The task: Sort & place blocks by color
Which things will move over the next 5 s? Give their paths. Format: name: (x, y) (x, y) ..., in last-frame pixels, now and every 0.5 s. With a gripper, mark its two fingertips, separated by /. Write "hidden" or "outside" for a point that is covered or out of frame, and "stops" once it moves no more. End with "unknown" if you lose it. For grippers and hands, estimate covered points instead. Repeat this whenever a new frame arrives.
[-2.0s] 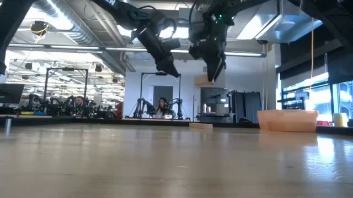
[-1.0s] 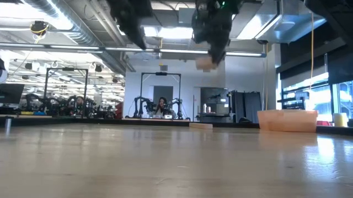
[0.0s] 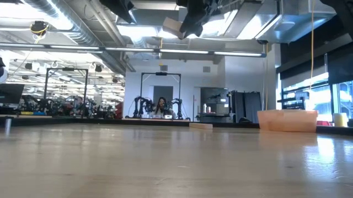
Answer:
short wooden block: (175, 28) (175, 28) (176, 28) (176, 29) (177, 29) (177, 29) (176, 27) (172, 17) (170, 9) (172, 11) (173, 12)
robot's left gripper: (131, 22)/(129, 20) (131, 21)/(130, 19) (132, 22)/(131, 20) (125, 29)/(122, 27) (126, 29)/(116, 28) (128, 29)/(116, 28) (136, 26)/(125, 25) (154, 7)/(145, 6) (170, 3)/(160, 8) (179, 15)/(171, 21) (180, 16)/(173, 22)
robot's right gripper: (182, 32)/(181, 37) (182, 31)/(181, 36) (184, 33)/(183, 38) (185, 33)/(184, 38) (185, 33)/(184, 38) (185, 33)/(184, 38) (185, 33)/(184, 38) (181, 19)/(178, 26) (178, 12)/(175, 20) stops

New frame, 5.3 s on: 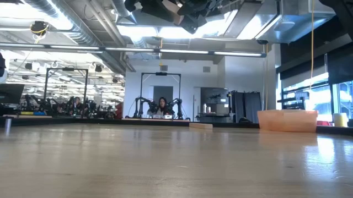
short wooden block: (173, 12) (173, 11) (158, 15) (97, 24) (51, 12) hidden hidden hidden hidden hidden hidden
robot's left gripper: (180, 16)/(173, 21) (178, 17)/(174, 20) (168, 28)/(163, 30) (100, 40)/(93, 36) outside outside outside outside outside (44, 60)/(54, 48) (82, 55)/(90, 44)
robot's right gripper: (179, 13)/(176, 21) (179, 12)/(177, 20) (181, 12)/(177, 25) (185, 21)/(182, 34) (186, 26)/(183, 38) (186, 27)/(183, 38) (186, 26)/(182, 38) (186, 27)/(182, 38) (191, 42)/(194, 52) (196, 69)/(204, 74) (198, 110)/(207, 111)

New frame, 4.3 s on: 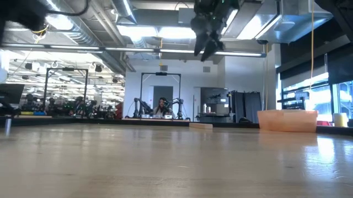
long wooden block: (201, 126) (200, 125) (200, 124) (192, 113) (179, 95) (166, 77) (156, 66) (148, 60) (142, 55) stops
robot's left gripper: outside (74, 57)/(82, 46) (85, 56)/(93, 45) (85, 57)/(93, 46) (86, 57)/(93, 46) (97, 51)/(100, 44) (114, 42)/(114, 37) (123, 53)/(122, 47) (124, 42)/(123, 32) (127, 55)/(128, 47) (130, 55)/(130, 50)
robot's right gripper: (195, 55)/(201, 61) (196, 95)/(206, 98) (199, 124)/(208, 124) (199, 129)/(207, 130) (203, 128)/(204, 128) (174, 90)/(175, 92) (152, 65)/(152, 67) (149, 60)/(148, 62) (145, 60)/(144, 63) (142, 59)/(142, 61) (142, 58)/(141, 60)

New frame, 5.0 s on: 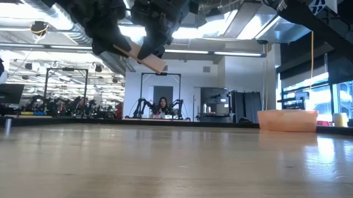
long wooden block: (139, 54) (97, 55) (55, 55) hidden hidden hidden hidden hidden hidden hidden hidden
robot's left gripper: (130, 55)/(130, 50) (128, 52)/(128, 49) (64, 52)/(63, 49) outside outside outside outside outside outside outside (28, 57)/(27, 53)
robot's right gripper: (142, 58)/(141, 60) (143, 58)/(142, 62) (159, 65)/(158, 70) (161, 67)/(161, 72) (162, 67)/(161, 72) (159, 67)/(159, 72) (159, 68)/(159, 72) (160, 68)/(159, 73) (160, 68)/(159, 73) (176, 30)/(175, 35) (208, 11)/(207, 15)

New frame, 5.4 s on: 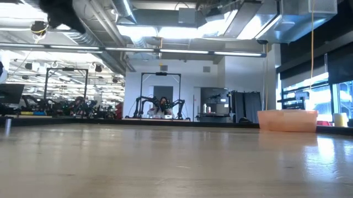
robot's left gripper: (85, 33)/(85, 33) (82, 12)/(82, 12) (69, 11)/(69, 11) (68, 14)/(68, 14) (82, 9)/(82, 9) (93, 30)/(93, 30) (95, 47)/(95, 47) (97, 55)/(97, 55) stops
robot's right gripper: (219, 2)/(219, 2) outside outside (273, 6)/(273, 6) (269, 17)/(269, 17) (267, 23)/(267, 23) (267, 41)/(267, 41) (269, 40)/(269, 40) (269, 52)/(269, 52) stops

